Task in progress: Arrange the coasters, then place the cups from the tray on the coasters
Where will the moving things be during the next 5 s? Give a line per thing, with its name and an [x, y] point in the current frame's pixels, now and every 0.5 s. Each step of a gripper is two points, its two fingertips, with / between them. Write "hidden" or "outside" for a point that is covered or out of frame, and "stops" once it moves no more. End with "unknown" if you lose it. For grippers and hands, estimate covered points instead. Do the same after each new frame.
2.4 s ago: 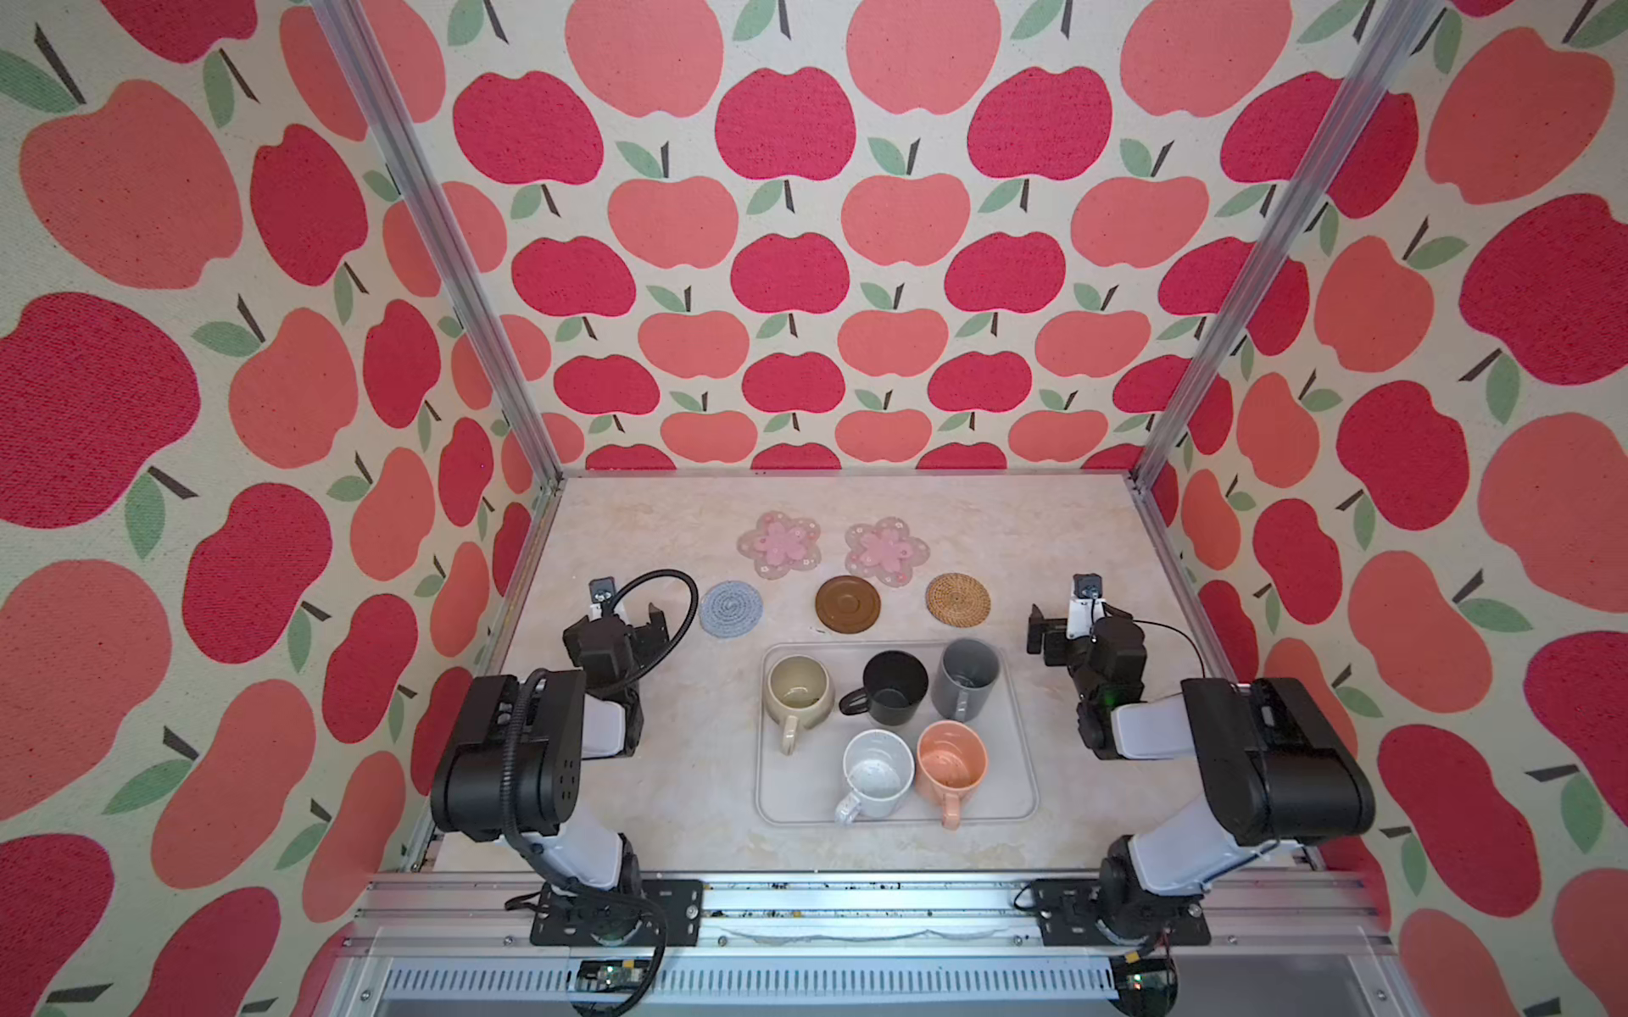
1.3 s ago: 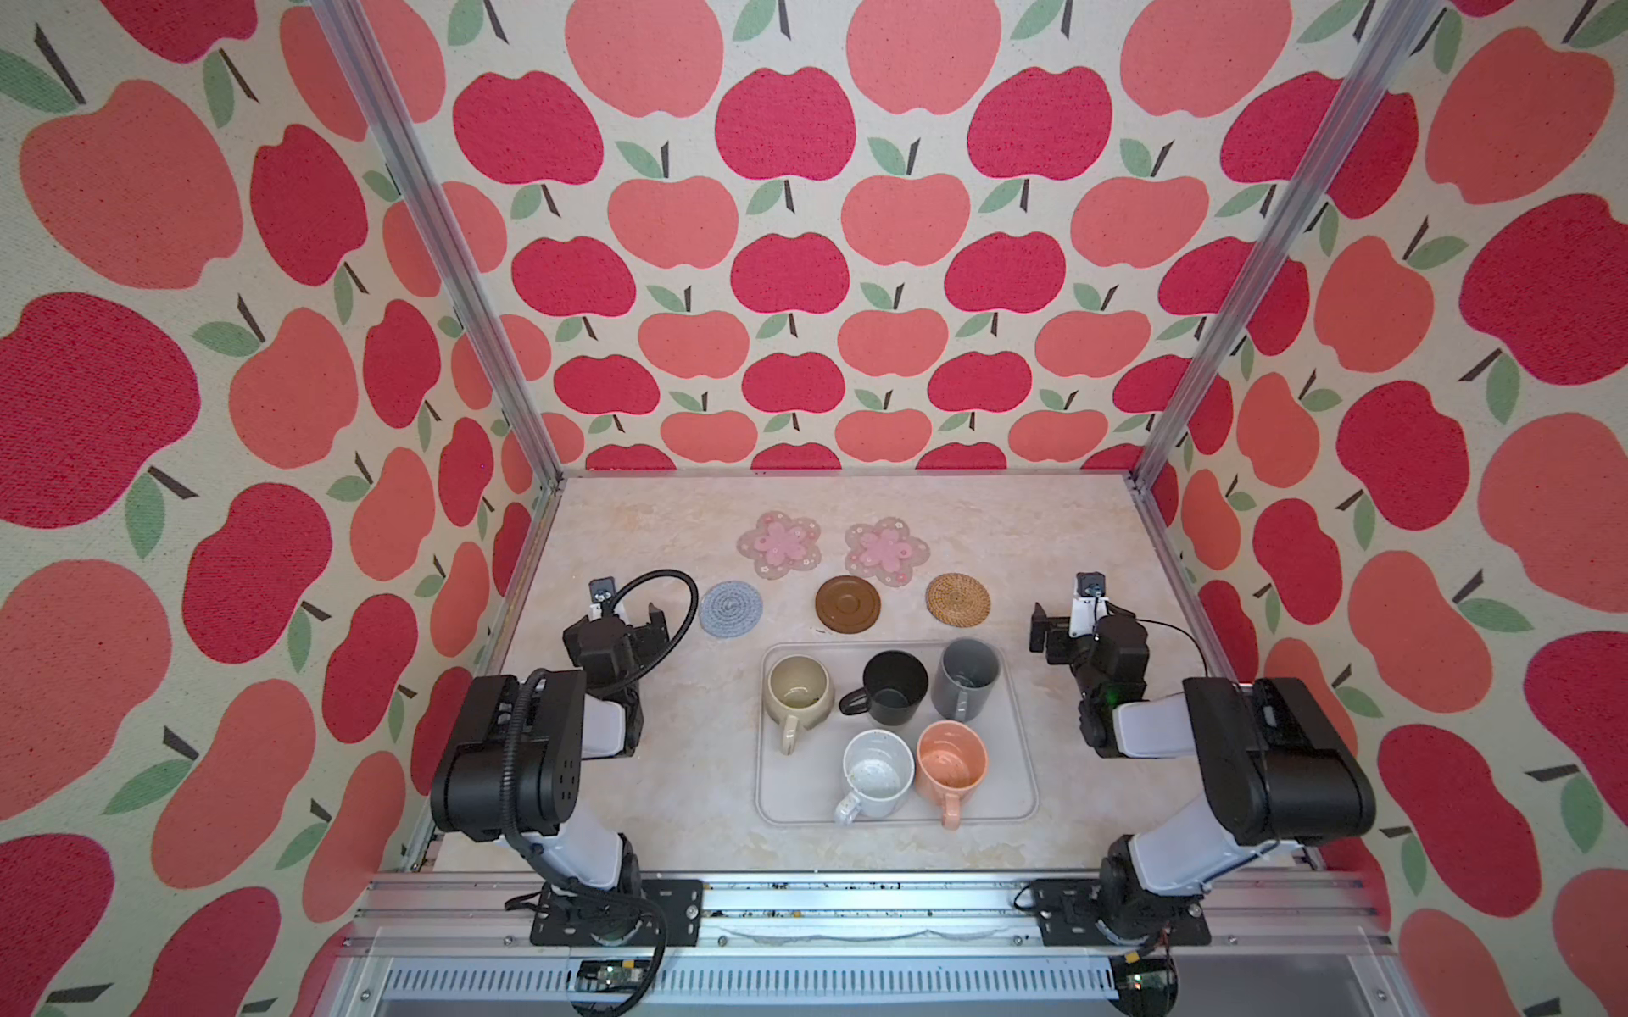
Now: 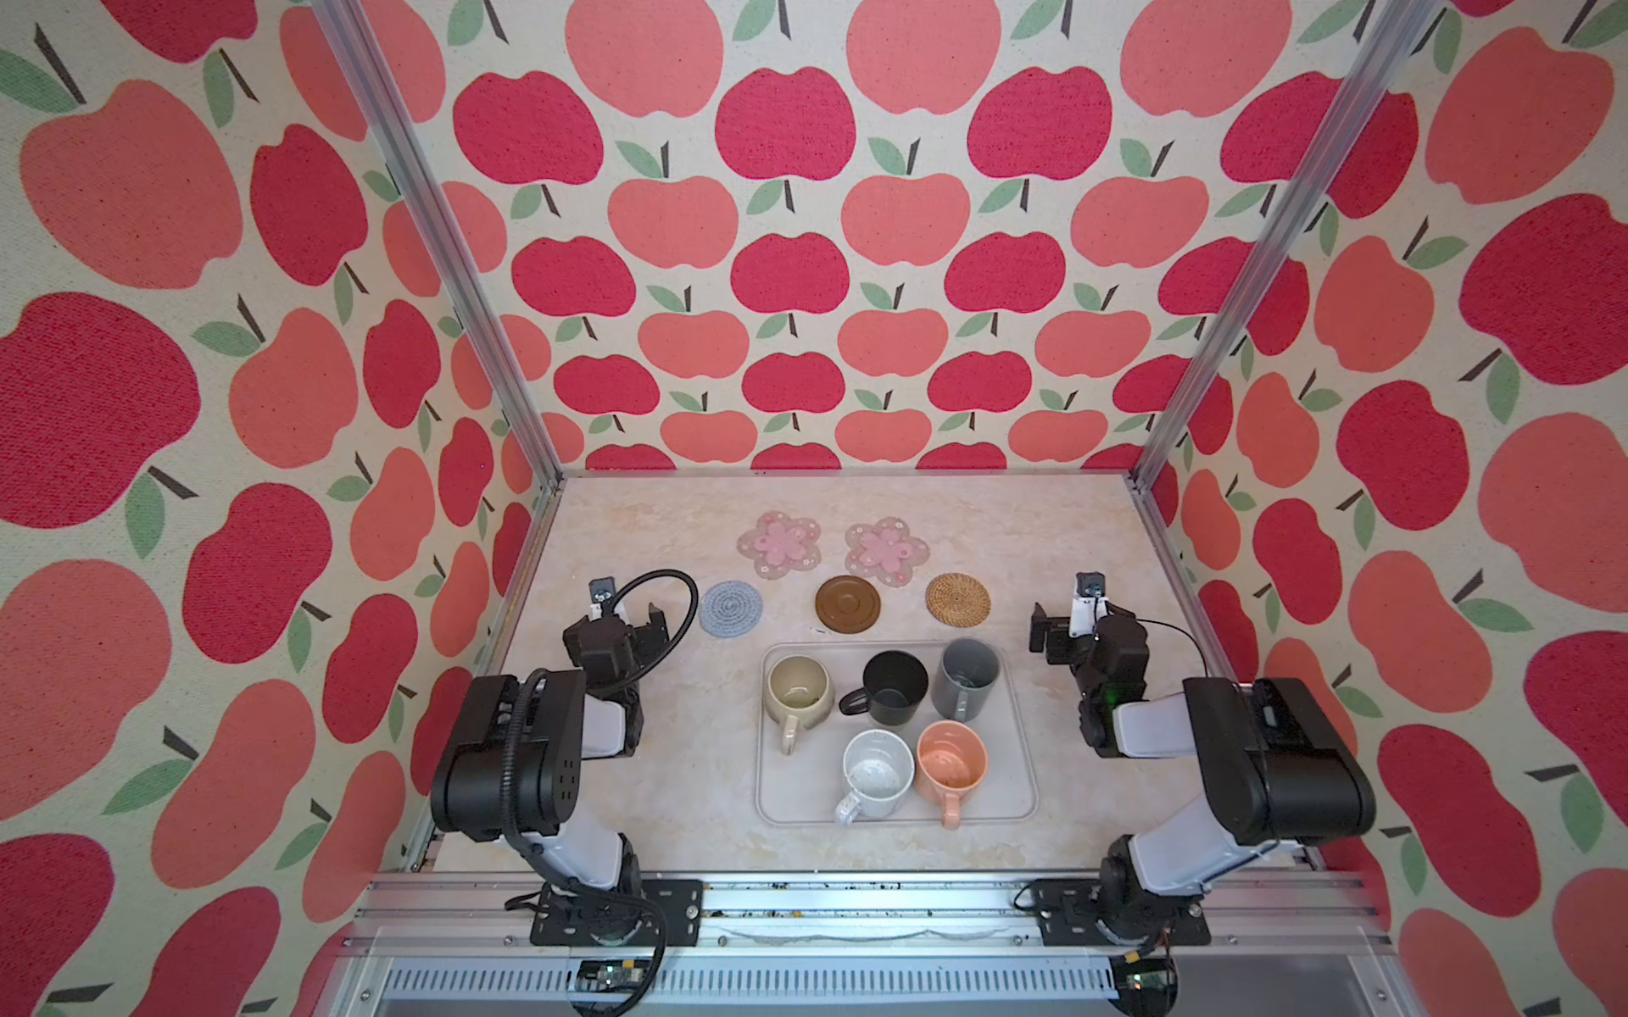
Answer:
blue round coaster: [730, 608] [730, 608] [730, 608] [730, 608] [730, 608] [730, 608] [730, 608] [730, 608] [730, 608] [725, 608] [688, 611]
robot's left gripper: [590, 620]/[650, 608] [588, 618]/[649, 606] [571, 559]/[637, 545] [601, 538]/[663, 523] [606, 553]/[667, 537] [625, 555]/[675, 544] [665, 555]/[709, 548] [701, 558]/[741, 553] [719, 598]/[752, 594] [726, 619]/[740, 616] [680, 623]/[691, 620]
robot's right gripper: [1037, 606]/[1098, 605] [1039, 603]/[1101, 602] [1046, 559]/[1111, 556] [985, 520]/[1044, 510] [900, 537]/[951, 518] [867, 546]/[915, 525] [860, 540]/[906, 524] [852, 545]/[896, 530] [864, 567]/[908, 552] [878, 562]/[925, 547] [887, 571]/[935, 557]

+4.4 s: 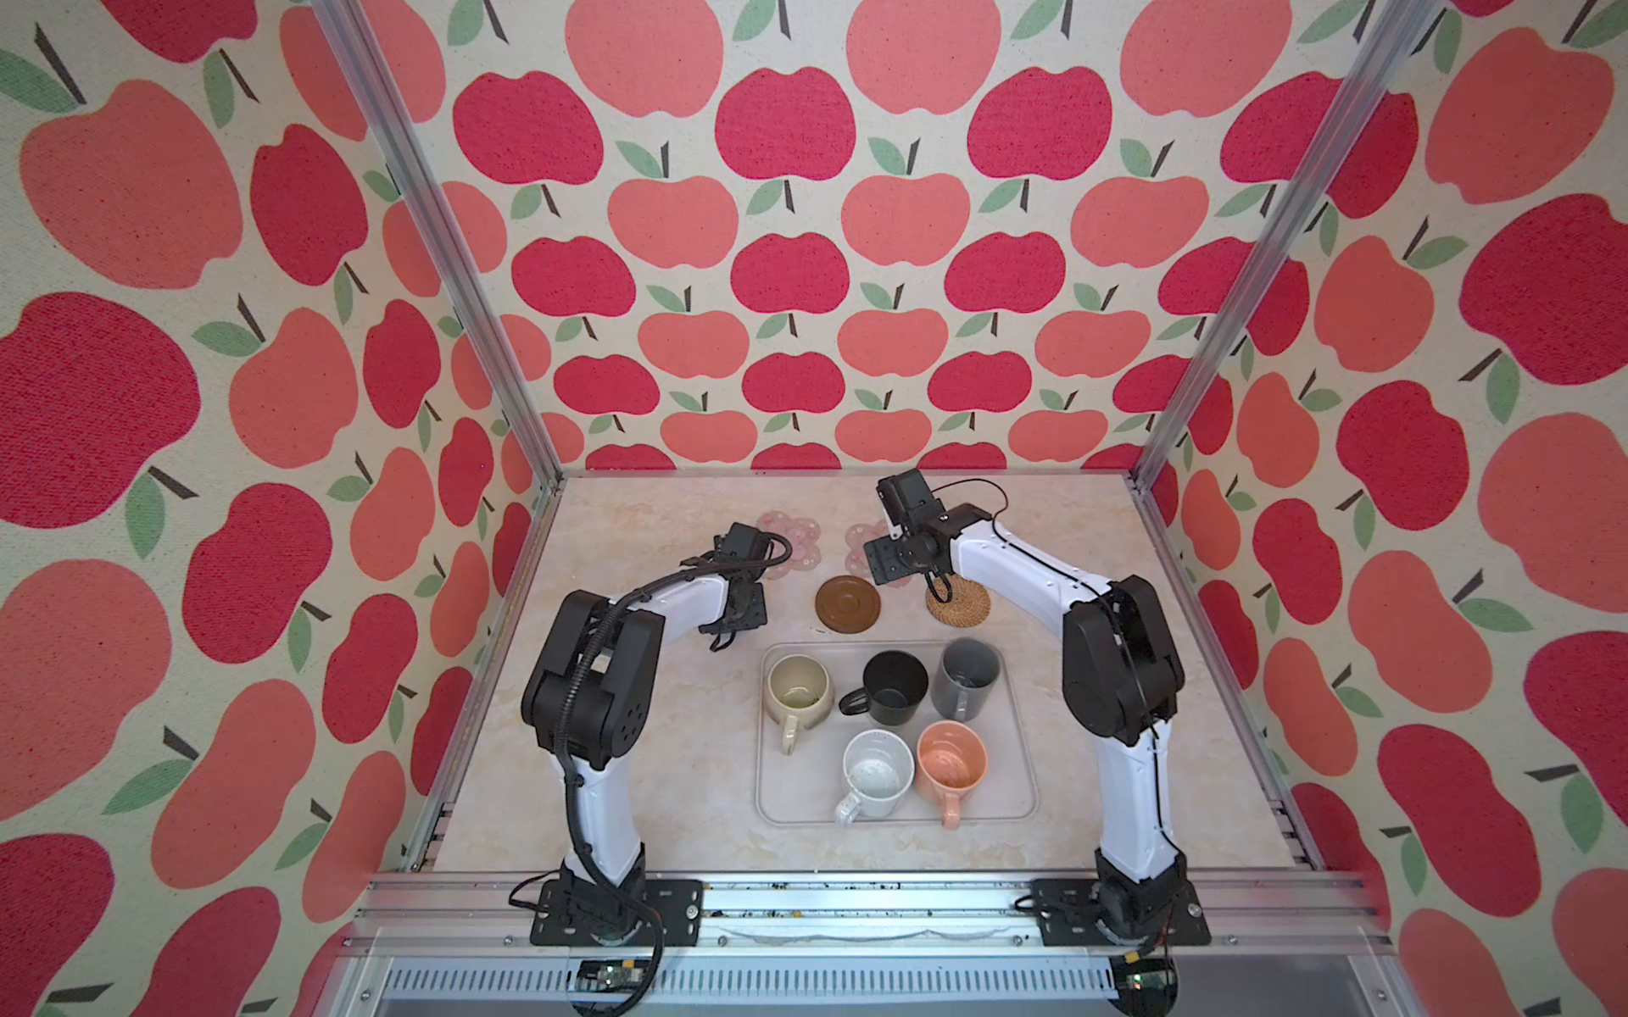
blue round coaster: [730, 608] [692, 610] [664, 617] [649, 620] [649, 620] [649, 620] [649, 620] [649, 620] [649, 620] [649, 620] hidden
tan woven coaster: [956, 600] [956, 600] [956, 600] [956, 600] [956, 600] [957, 600] [969, 598] [1005, 604] [1038, 610] stops
robot's left gripper: [726, 619]/[743, 616] [688, 621]/[699, 618] [646, 633]/[658, 628] [658, 606]/[675, 601] [680, 594]/[697, 589] [701, 581]/[717, 577] [708, 575]/[725, 570] [713, 571]/[730, 567] [739, 570]/[756, 567] [776, 579]/[789, 577] [827, 593]/[838, 592]
robot's right gripper: [877, 563]/[923, 548] [886, 570]/[933, 555] [910, 567]/[959, 556] [936, 577]/[976, 570] [948, 581]/[969, 579] [948, 597]/[963, 596] [962, 592]/[976, 593] [1000, 596]/[1014, 597] [1035, 607]/[1049, 610] [1025, 601]/[1041, 605] [1007, 579]/[1029, 584]

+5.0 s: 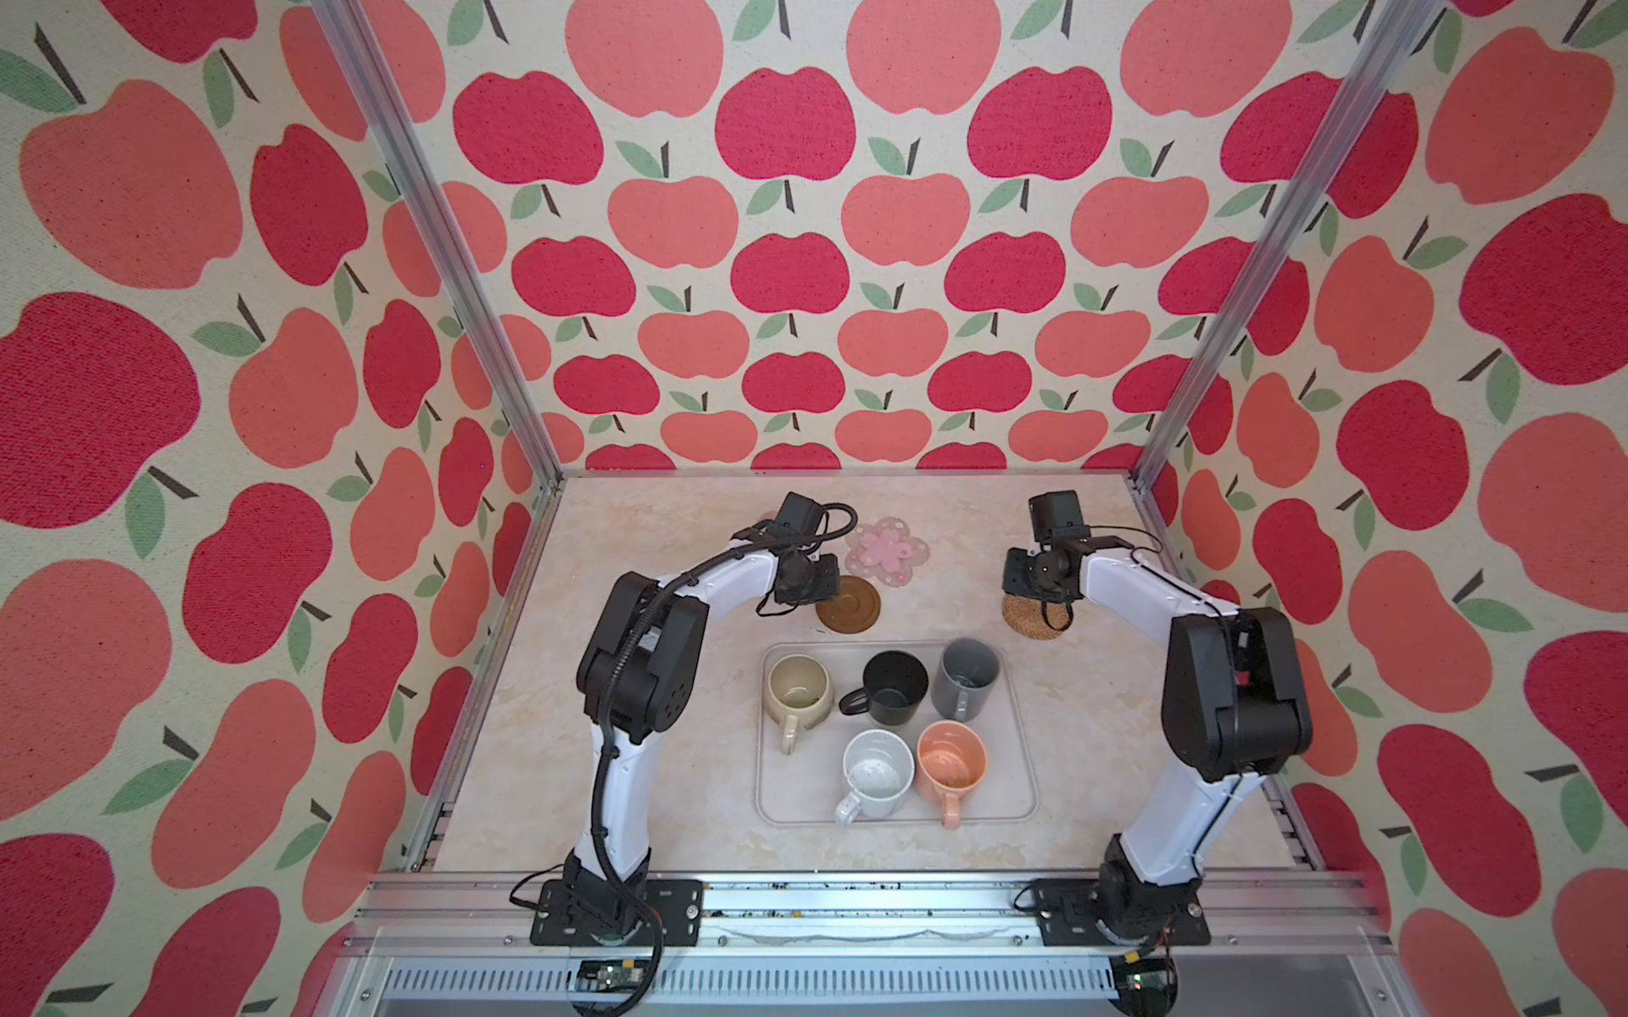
robot's left gripper: [825, 592]/[836, 591] [838, 602]/[848, 601] [835, 605]/[844, 604] [834, 587]/[845, 585] [828, 542]/[840, 539] [834, 543]/[848, 539] [839, 555]/[853, 550] [850, 560]/[864, 555] [862, 570]/[876, 566] [832, 552]/[846, 547] [836, 532]/[850, 527]
robot's right gripper: [1008, 579]/[1031, 584] [981, 574]/[1005, 578] [977, 574]/[1001, 578] [963, 572]/[989, 577] [941, 566]/[966, 570] [928, 574]/[954, 578] [927, 577]/[954, 580] [927, 577]/[954, 580] [926, 581]/[955, 585] [935, 575]/[965, 579] [933, 568]/[964, 573]

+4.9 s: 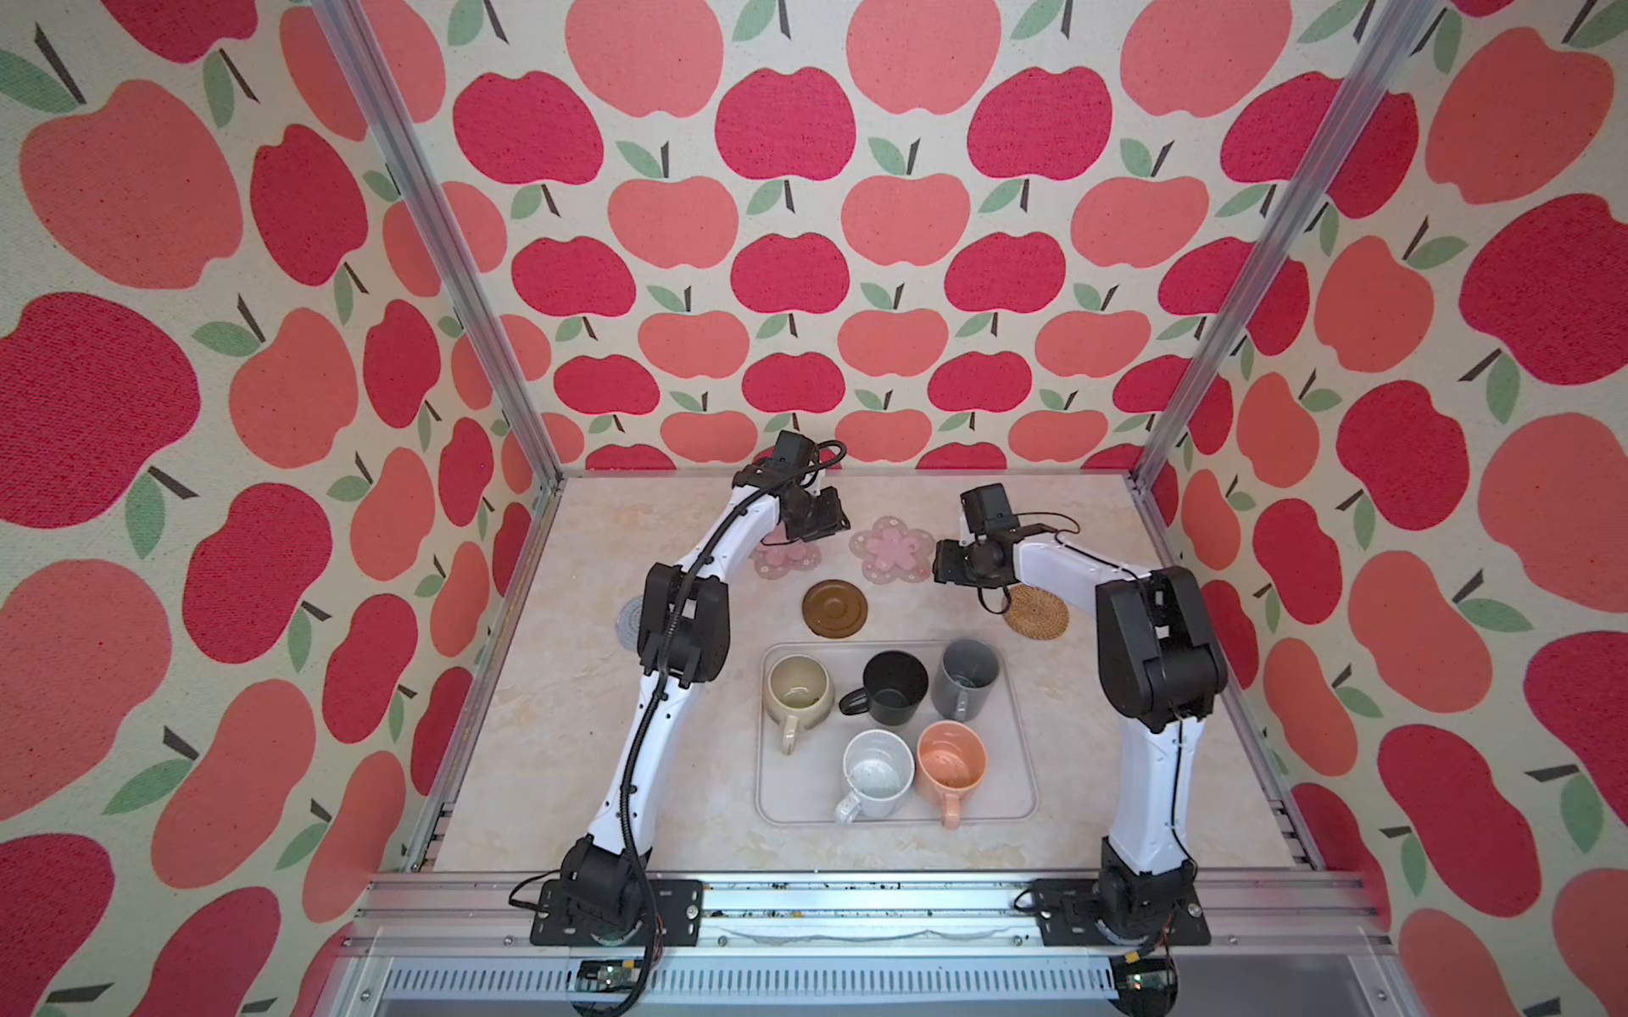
pink flower coaster: [893, 549] [893, 549] [893, 549] [893, 549] [898, 554] [911, 567] [922, 579] [929, 586] stops
robot's left gripper: [836, 530]/[850, 525] [839, 540]/[852, 535] [847, 540]/[861, 534] [857, 543]/[871, 537] [865, 546]/[879, 540] [876, 560]/[890, 555] [889, 574]/[903, 570] [895, 585]/[909, 581] [897, 587]/[911, 583] [883, 583]/[899, 579] [881, 583]/[897, 578]
robot's right gripper: [933, 568]/[964, 572] [930, 567]/[961, 572] [922, 567]/[953, 572] [913, 560]/[943, 566] [913, 567]/[944, 571] [924, 584]/[956, 588] [939, 601]/[973, 606] [946, 608]/[981, 614] [950, 615]/[985, 621] [959, 598]/[995, 604] [950, 586]/[985, 591]

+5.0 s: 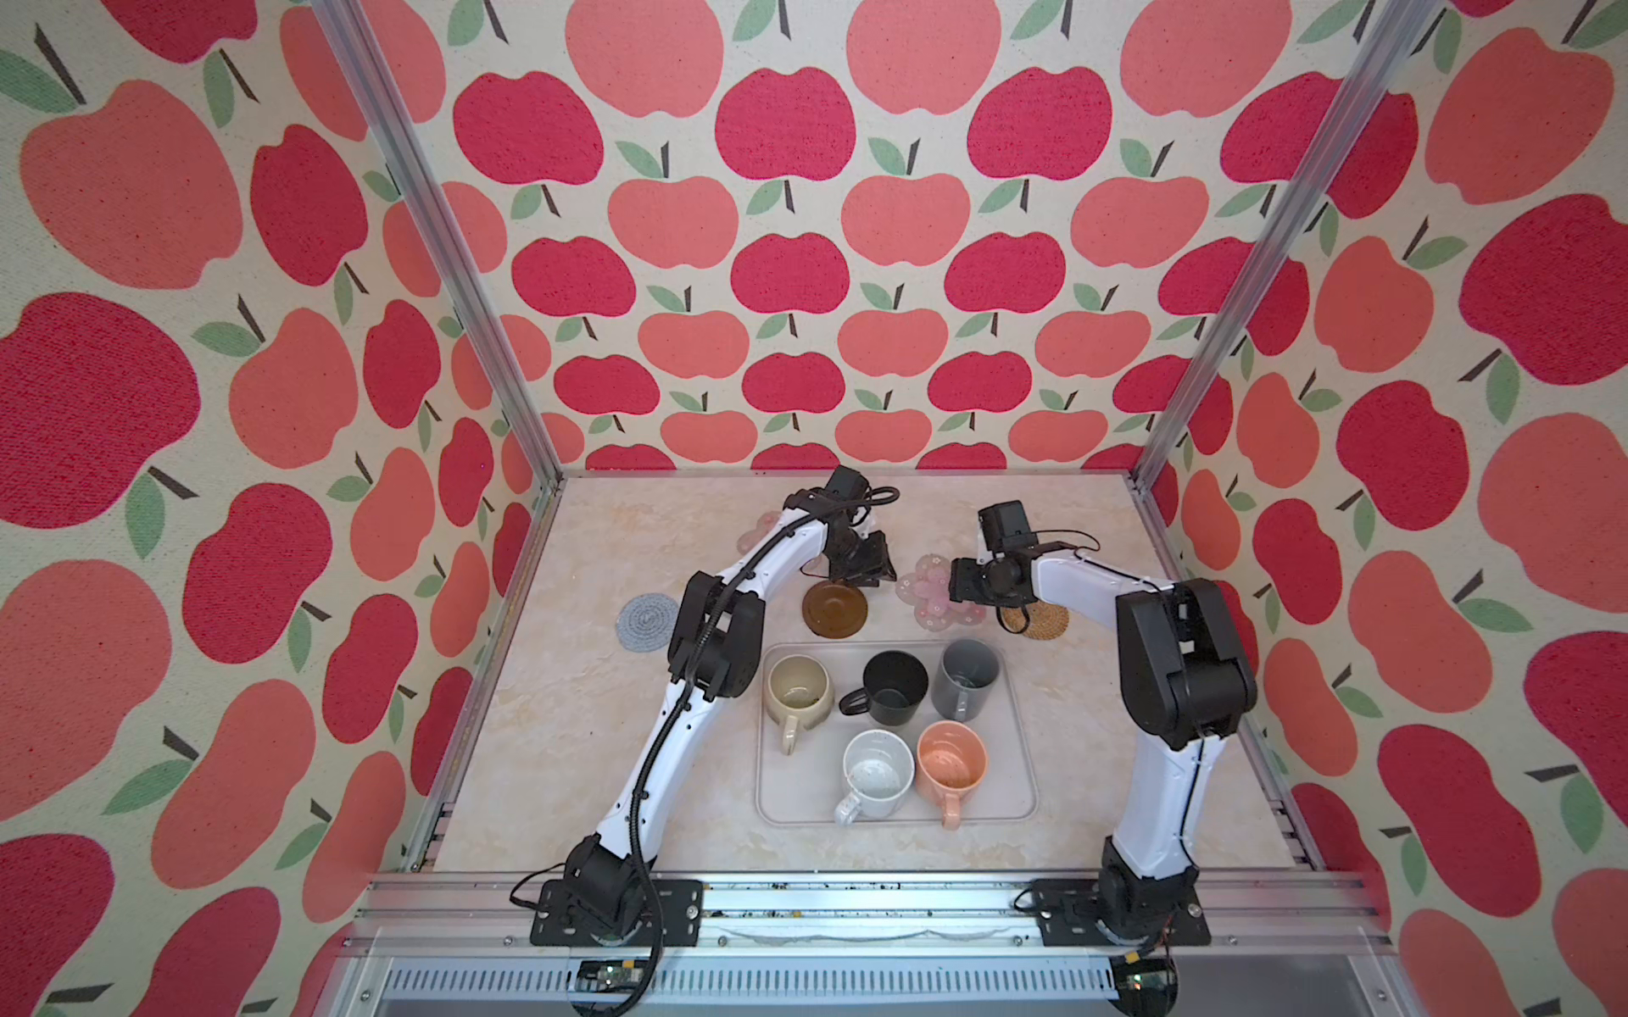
robot's left gripper: [881, 583]/[898, 578] [891, 586]/[907, 581] [897, 589]/[913, 584] [901, 591]/[917, 586] [885, 580]/[903, 576] [801, 516]/[820, 512] [747, 535]/[767, 530] [724, 564]/[742, 556] [716, 546]/[733, 536] [723, 551]/[739, 540] [736, 545]/[751, 534]
robot's right gripper: [950, 587]/[985, 592] [947, 594]/[982, 600] [948, 606]/[983, 613] [950, 613]/[985, 619] [949, 605]/[985, 611] [933, 543]/[970, 548] [869, 527]/[903, 530] [829, 550]/[862, 551] [808, 545]/[840, 547] [797, 547]/[830, 549] [789, 552]/[821, 554]

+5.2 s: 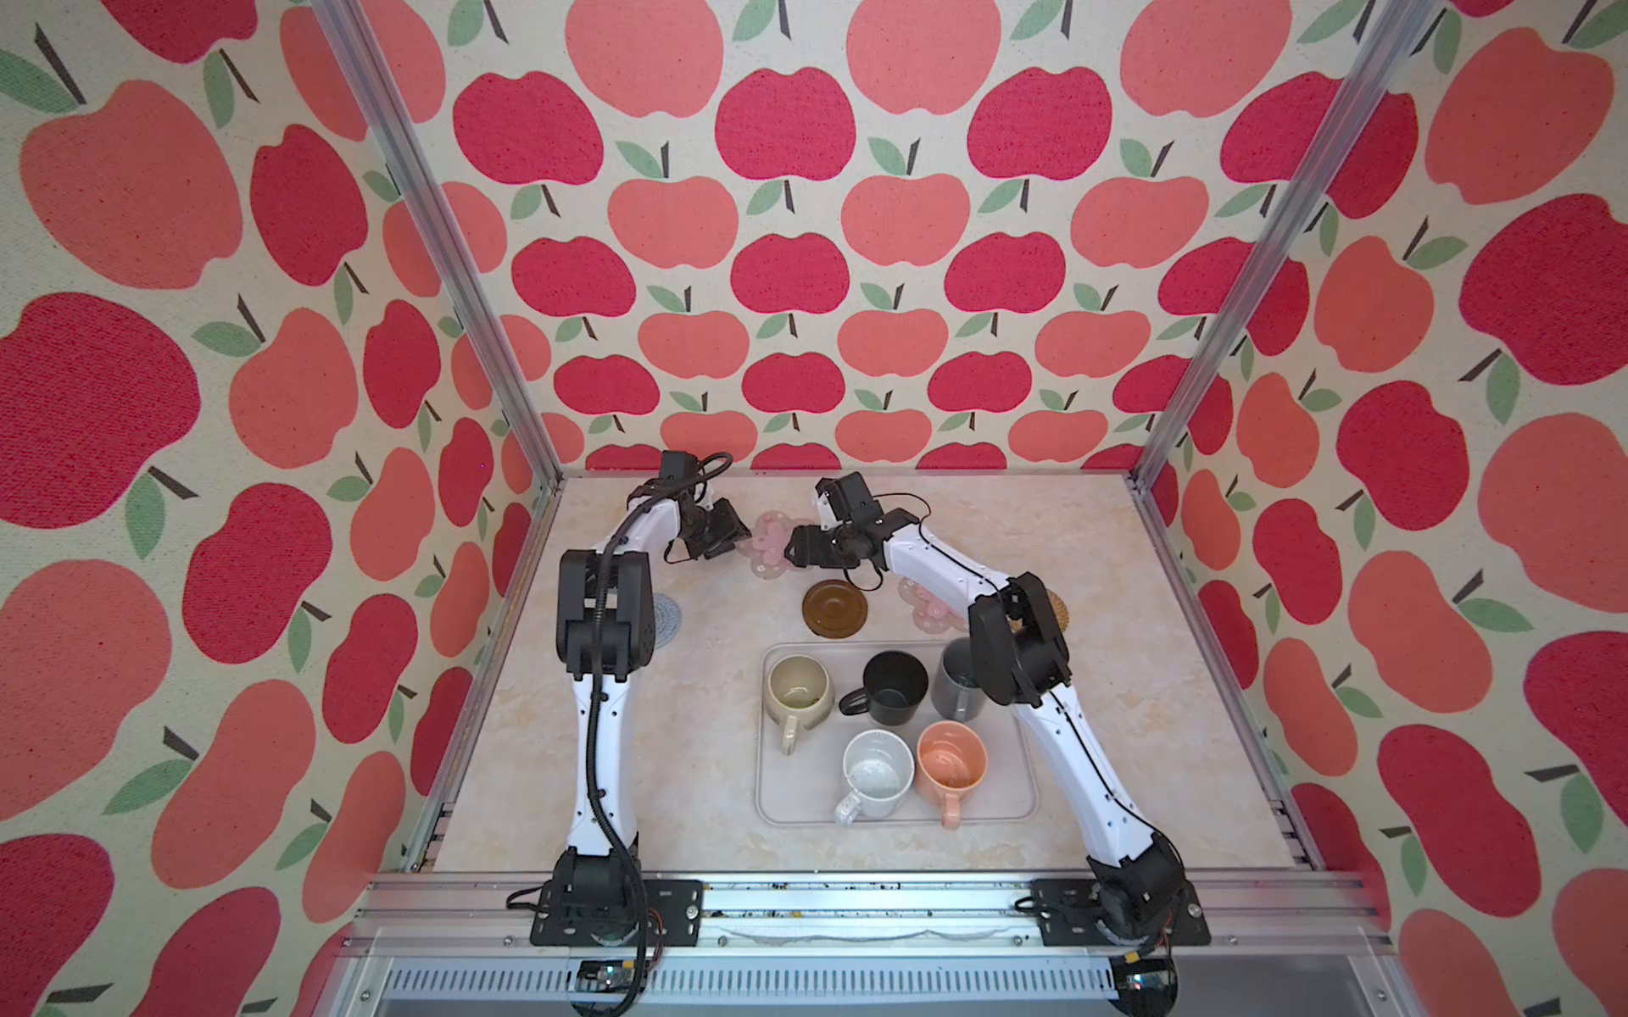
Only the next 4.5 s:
pink flower coaster: [773, 542] [768, 539] [755, 553] [745, 570] [740, 589] [739, 602] stops
robot's left gripper: [736, 545]/[751, 534] [734, 547]/[748, 536] [724, 561]/[739, 551] [715, 583]/[730, 573] [709, 609]/[726, 598] [707, 617]/[725, 606] [717, 630]/[735, 620] [703, 583]/[721, 572] [696, 598]/[713, 587] [698, 613]/[715, 601]
robot's right gripper: [783, 554]/[815, 556] [767, 565]/[798, 568] [755, 580]/[785, 582] [747, 597]/[778, 597] [744, 619]/[776, 617] [736, 644]/[769, 640] [731, 648]/[763, 643] [748, 633]/[782, 628] [743, 613]/[776, 610] [749, 619]/[782, 619]

